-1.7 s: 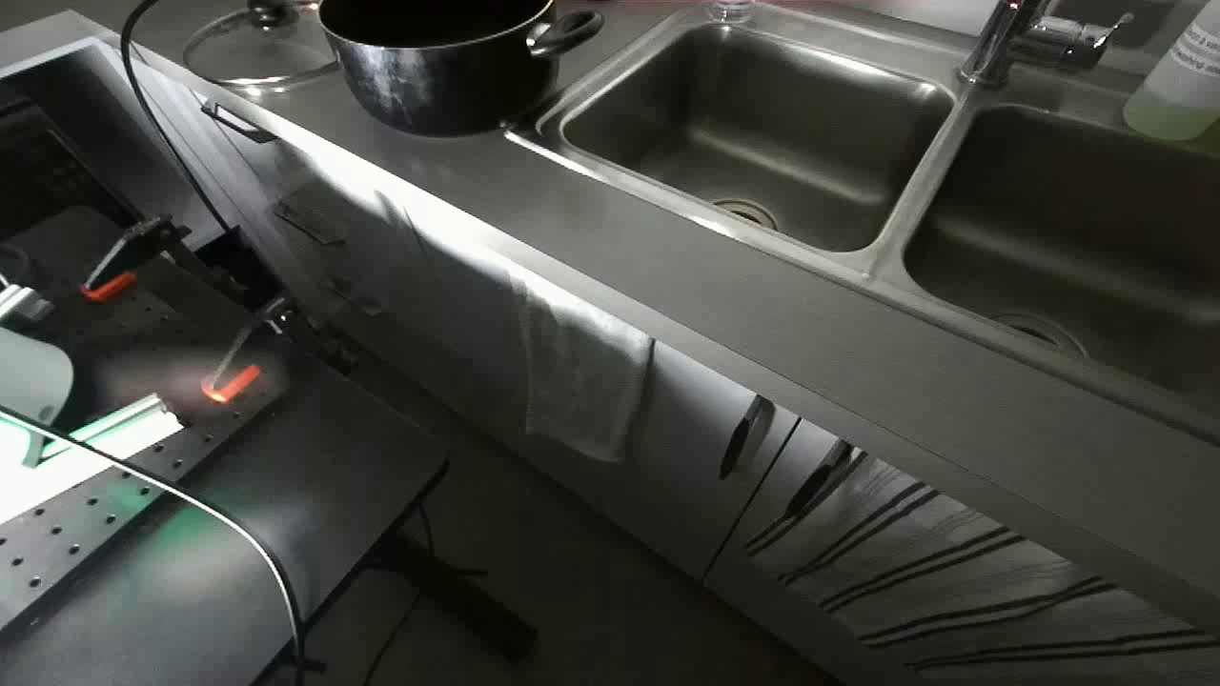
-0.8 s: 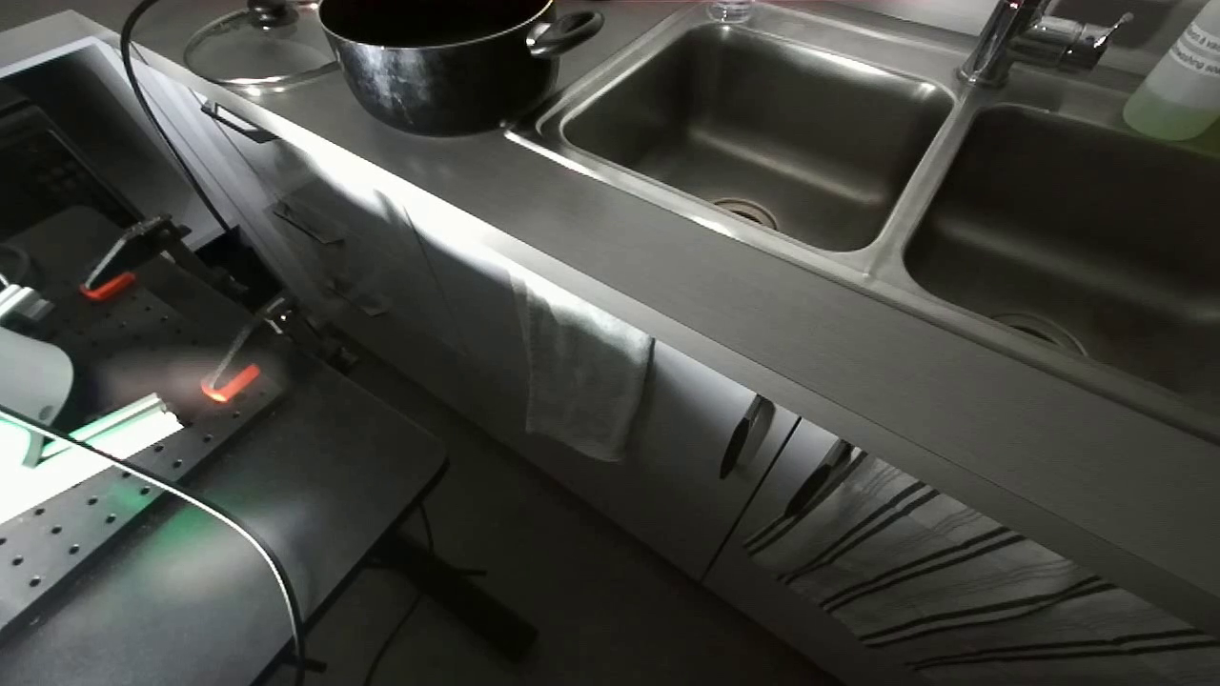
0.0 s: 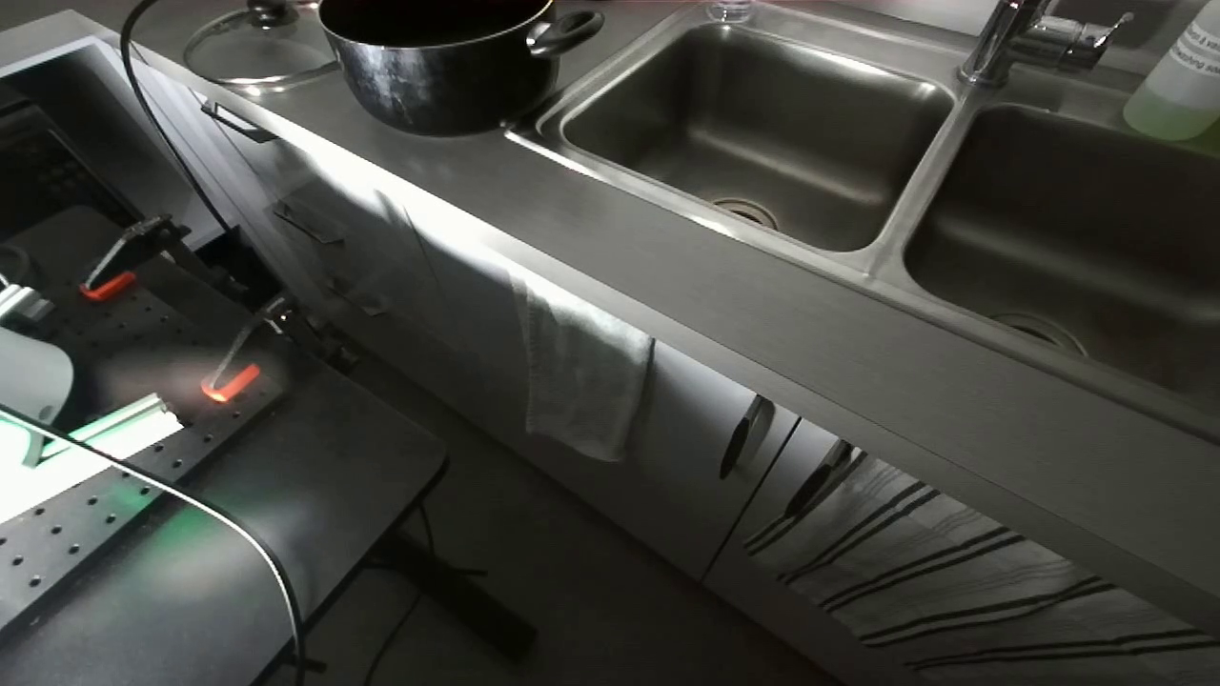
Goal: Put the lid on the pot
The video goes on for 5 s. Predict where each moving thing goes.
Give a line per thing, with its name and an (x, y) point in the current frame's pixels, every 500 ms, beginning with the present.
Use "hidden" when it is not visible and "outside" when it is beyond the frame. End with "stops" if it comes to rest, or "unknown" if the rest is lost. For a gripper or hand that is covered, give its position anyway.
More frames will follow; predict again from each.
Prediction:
glass lid with black knob: (265, 46) (265, 46) (265, 46) (265, 46) (265, 46) (265, 46) (266, 45) (272, 41) (253, 26) (199, 5) hidden

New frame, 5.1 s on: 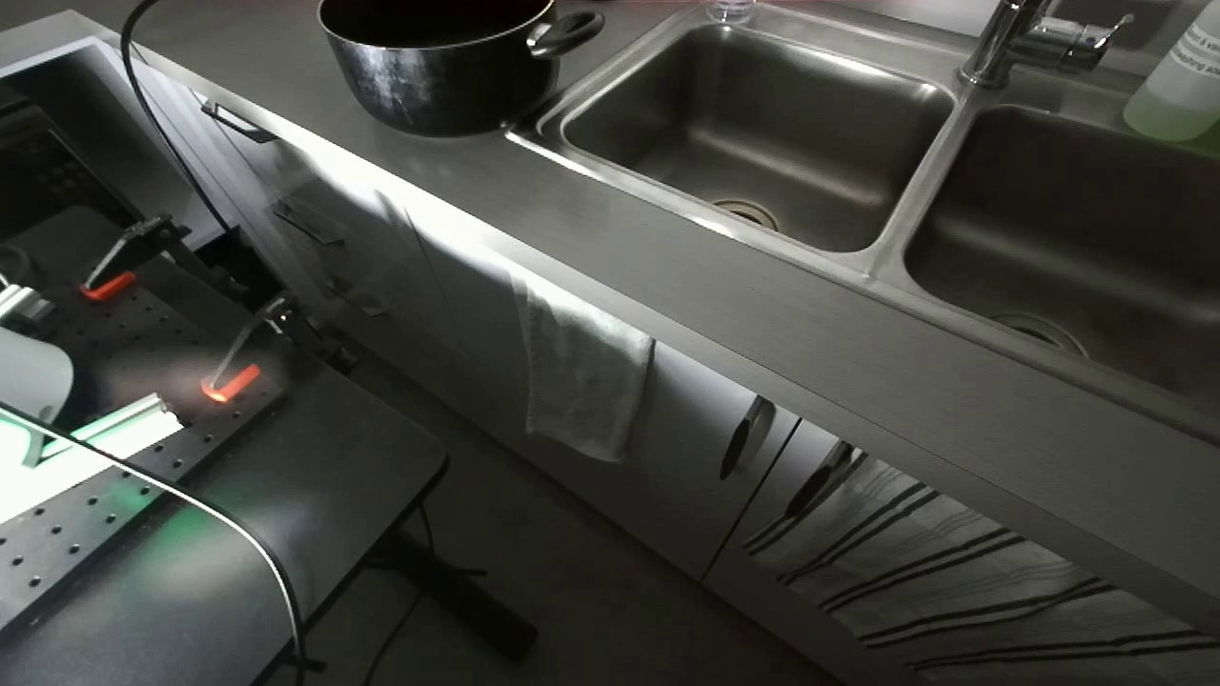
glass lid with black knob: hidden hidden hidden hidden hidden (406, 0) (414, 0) (421, 0) stops

